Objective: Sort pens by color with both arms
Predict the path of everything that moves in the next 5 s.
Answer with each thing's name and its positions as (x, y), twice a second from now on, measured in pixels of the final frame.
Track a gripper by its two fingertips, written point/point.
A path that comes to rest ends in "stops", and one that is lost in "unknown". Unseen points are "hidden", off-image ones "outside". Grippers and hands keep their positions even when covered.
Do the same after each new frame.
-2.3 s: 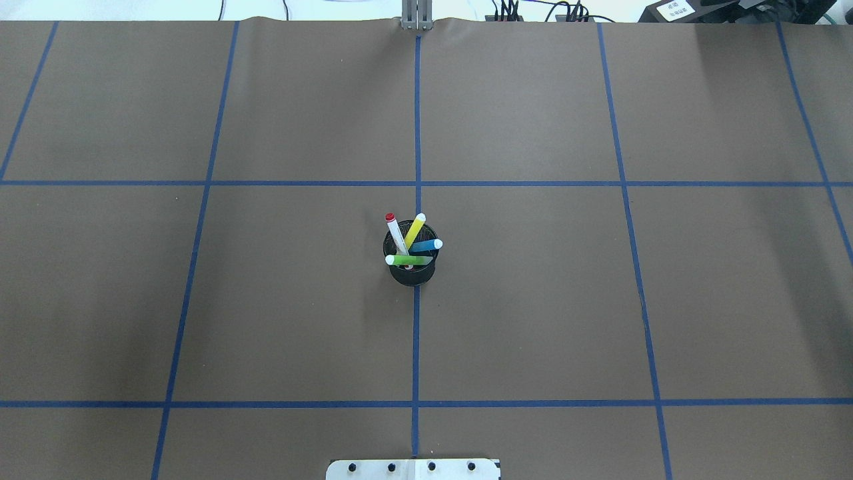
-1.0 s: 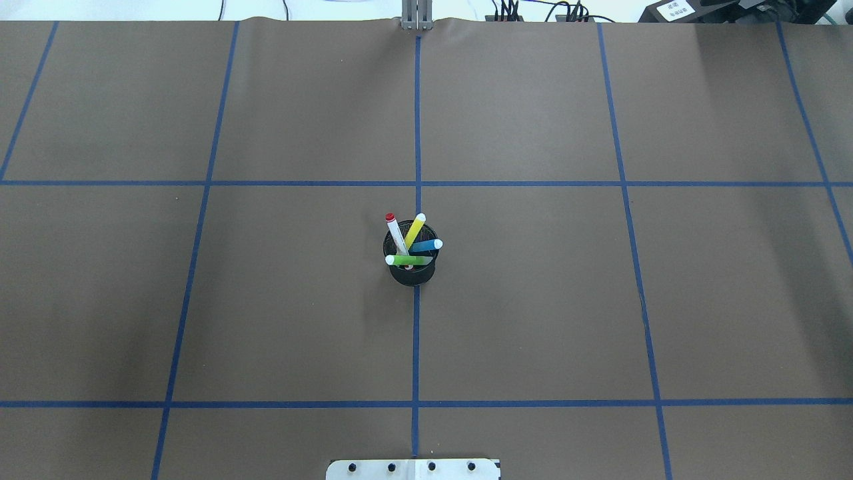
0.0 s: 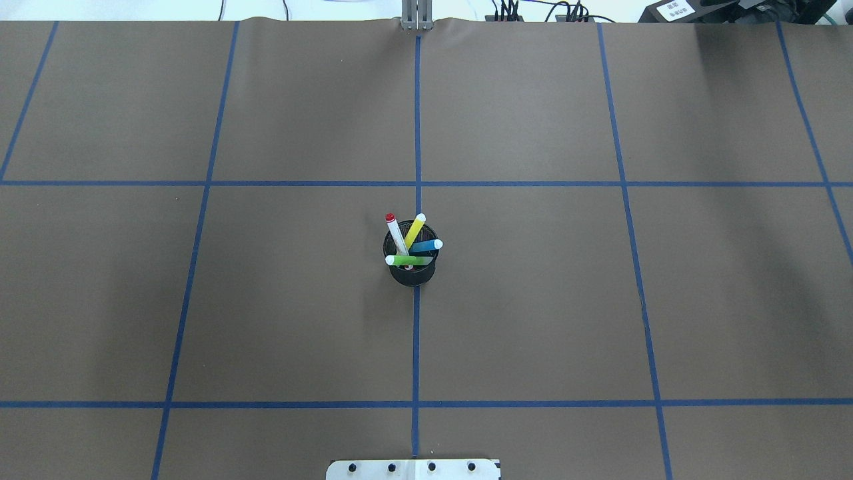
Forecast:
robot's left gripper: outside outside/(39, 111) (88, 126)/(142, 129) (118, 140)/(169, 144) stops
robot's right gripper: outside (742, 73)/(797, 86) (611, 142)/(658, 148) (502, 213)/(547, 207) (459, 230)/(500, 221) (444, 229)/(476, 221) (427, 241)/(459, 234) (422, 250)/(448, 244) (425, 246)/(444, 242) stops

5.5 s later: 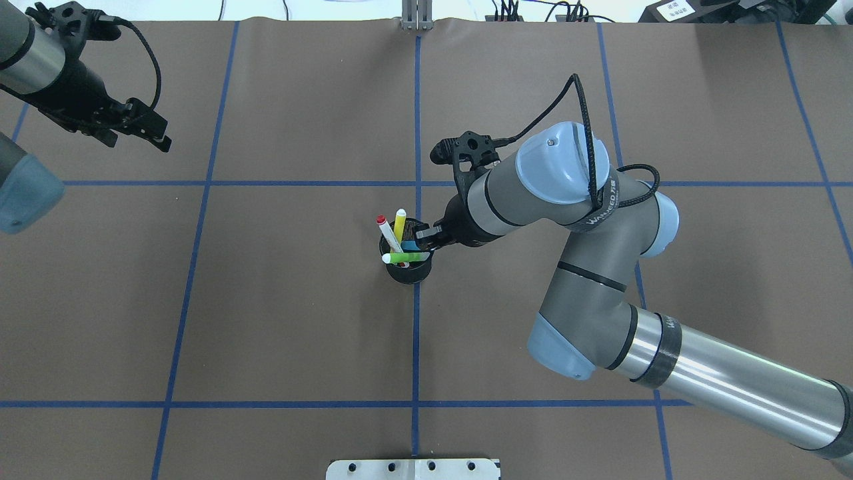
blue pen: (414, 245) (429, 184) (453, 117) (486, 51) hidden (473, 97) (473, 102) (473, 107) stops
robot's left gripper: (117, 142)/(167, 147) (117, 141)/(167, 146) (118, 139)/(169, 144) (118, 140)/(168, 145) (118, 141)/(168, 145) (118, 142)/(168, 146) (124, 138)/(173, 143) (159, 134)/(207, 138) (264, 182)/(313, 181) (324, 219)/(370, 220) (352, 217)/(390, 219)
robot's right gripper: (424, 244)/(433, 242) (426, 205)/(436, 203) (468, 114)/(479, 114) (499, 54)/(510, 54) (479, 59)/(489, 59) (470, 89)/(479, 88) (449, 86)/(477, 84) (458, 52)/(508, 49) (515, 46)/(568, 47) (527, 66)/(580, 69) (525, 71)/(578, 76)

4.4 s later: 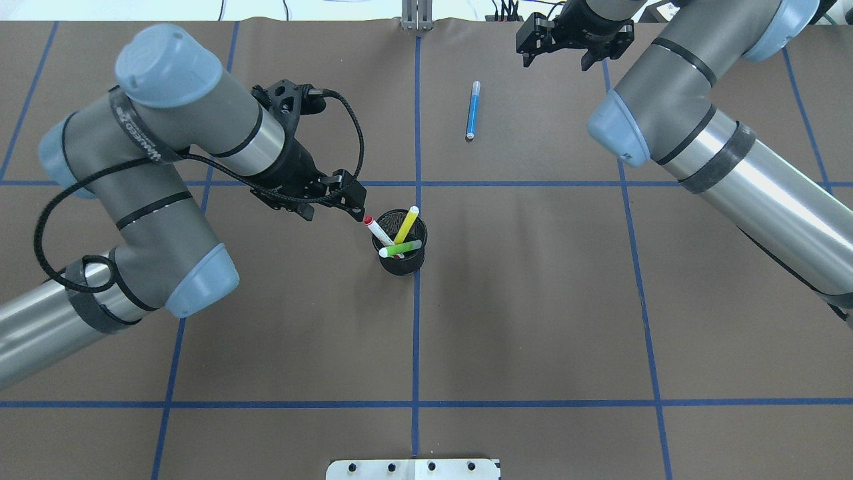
white marker with red cap: (384, 237) (384, 237) (384, 237) (384, 237) (384, 237) (384, 237) (384, 237) (384, 238) (385, 239) (388, 237) (391, 217)
robot's left gripper: (312, 213)/(361, 214) (349, 219)/(388, 220) (353, 218)/(385, 219) (355, 219)/(383, 220) (358, 221)/(384, 222) (362, 227)/(384, 228) (363, 229)/(383, 230) (365, 230)/(379, 230) (369, 229)/(379, 230) (372, 227)/(382, 228) (379, 216)/(389, 216)

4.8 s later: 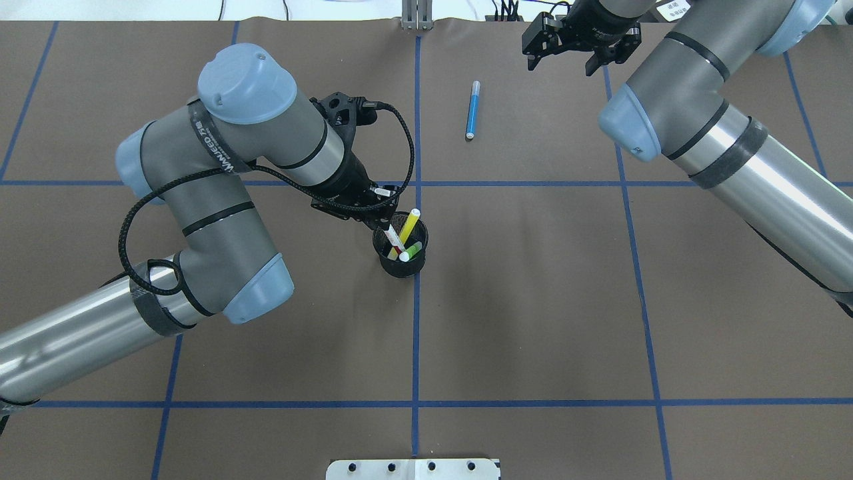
white marker with red cap: (392, 236) (390, 190) (387, 123) (382, 35) (389, 43) (403, 61) (414, 81) (418, 95) hidden hidden (420, 131)
green pen: (411, 252) (414, 241) (416, 233) stops
robot's left gripper: (377, 223)/(387, 223) (377, 196)/(387, 195) (352, 104)/(363, 101) (356, 29)/(367, 26) (379, 47)/(390, 45) (400, 62)/(410, 60) (409, 78)/(418, 76) (413, 86)/(422, 84) (402, 91)/(434, 86) (413, 73)/(464, 71) (385, 55)/(435, 60)
robot's right gripper: (532, 65)/(585, 70) (532, 65)/(585, 70) (532, 65)/(585, 70) (536, 69)/(589, 74) (539, 70)/(592, 75) (540, 71)/(593, 76) (542, 73)/(595, 78) (543, 74)/(595, 78) (542, 75)/(595, 79) (541, 74)/(593, 79) (528, 83)/(581, 89)

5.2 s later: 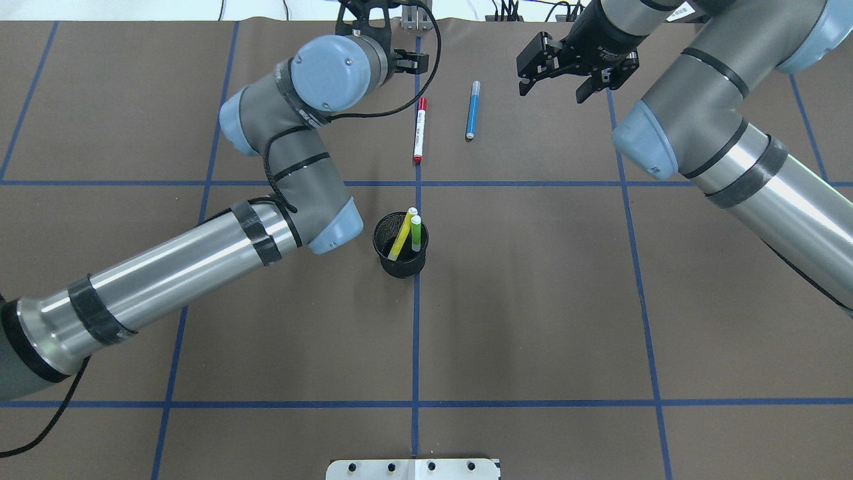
green pen: (416, 233) (416, 233) (416, 233) (416, 233) (416, 233) (416, 233) (418, 233) (417, 228) (412, 208) hidden hidden
robot's left gripper: (363, 52)/(412, 58) (302, 51)/(348, 57) (268, 57)/(312, 64) (263, 59)/(308, 67) (263, 60)/(307, 68) (264, 61)/(308, 69) (264, 61)/(308, 69) (265, 60)/(309, 68) (264, 60)/(309, 67) (261, 61)/(305, 69) (247, 69)/(291, 77)
robot's right gripper: (522, 92)/(575, 99) (494, 134)/(546, 138) (441, 164)/(496, 164) (392, 205)/(447, 198) (393, 222)/(438, 214) (407, 225)/(433, 219) (416, 227)/(428, 225) (415, 227)/(425, 225) (409, 198)/(420, 196) (416, 129)/(428, 128) (403, 80)/(415, 79)

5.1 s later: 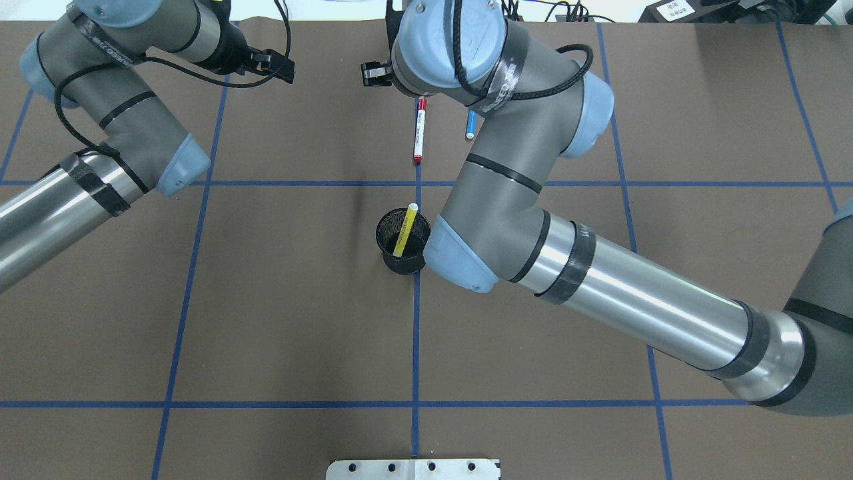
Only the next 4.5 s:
green pen: hidden hidden hidden (389, 103) (396, 116) (400, 125) (400, 125) (400, 125) hidden hidden
robot's left gripper: (246, 70)/(290, 78) (240, 73)/(284, 81) (227, 70)/(271, 78) (216, 70)/(261, 78) (215, 71)/(260, 79) (218, 70)/(263, 77) (248, 68)/(294, 70) (322, 89)/(375, 87) (384, 154)/(437, 150) (400, 189)/(444, 188)
robot's right gripper: (400, 77)/(412, 75) (393, 61)/(403, 59) (386, 85)/(395, 83) (389, 103)/(398, 101) (380, 108)/(399, 103) (351, 96)/(399, 87) (403, 72)/(455, 62) (502, 60)/(554, 58) (562, 68)/(613, 73) (572, 74)/(623, 81)

